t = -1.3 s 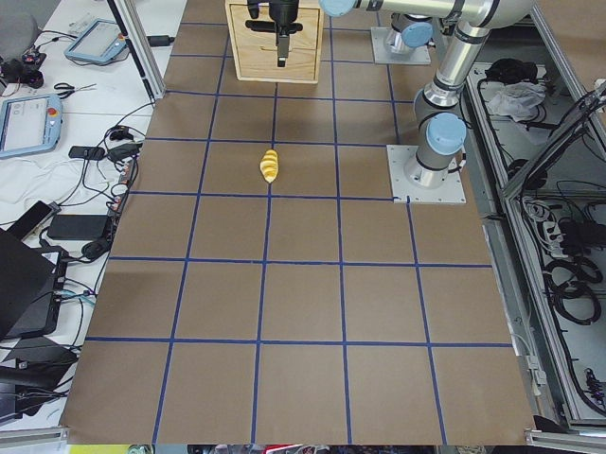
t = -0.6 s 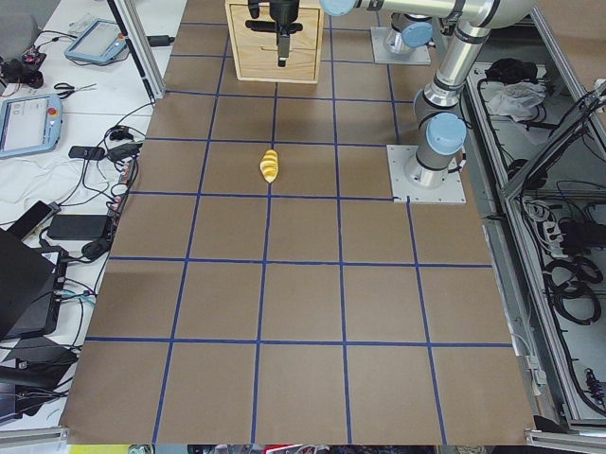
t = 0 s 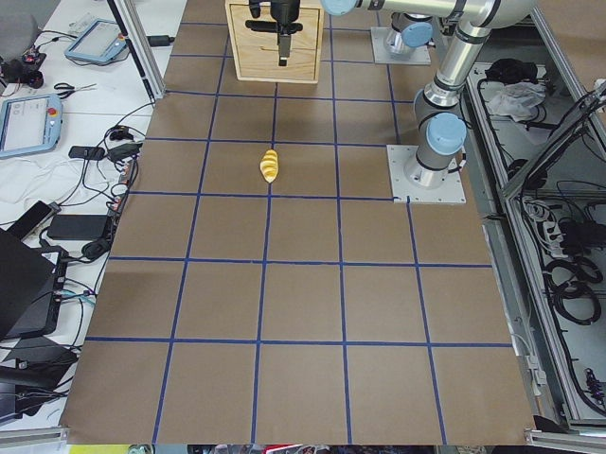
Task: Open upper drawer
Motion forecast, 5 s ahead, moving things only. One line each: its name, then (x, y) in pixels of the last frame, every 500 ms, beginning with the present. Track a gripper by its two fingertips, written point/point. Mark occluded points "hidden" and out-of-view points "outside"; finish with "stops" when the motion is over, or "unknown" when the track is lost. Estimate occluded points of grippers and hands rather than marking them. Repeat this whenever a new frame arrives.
wooden drawer with black handle: (275, 26) (275, 26) (275, 26) (275, 26) (275, 26) (274, 28) (273, 36) (272, 44) (272, 50) stops
robot gripper: (283, 65)/(283, 61) (279, 63)/(279, 60) (274, 60)/(275, 58) (271, 57)/(273, 54) (268, 53)/(271, 51) (265, 53)/(268, 51) (264, 65)/(265, 63) (263, 77)/(262, 74) (264, 86)/(262, 82) (274, 81)/(273, 77) (285, 76)/(284, 72)

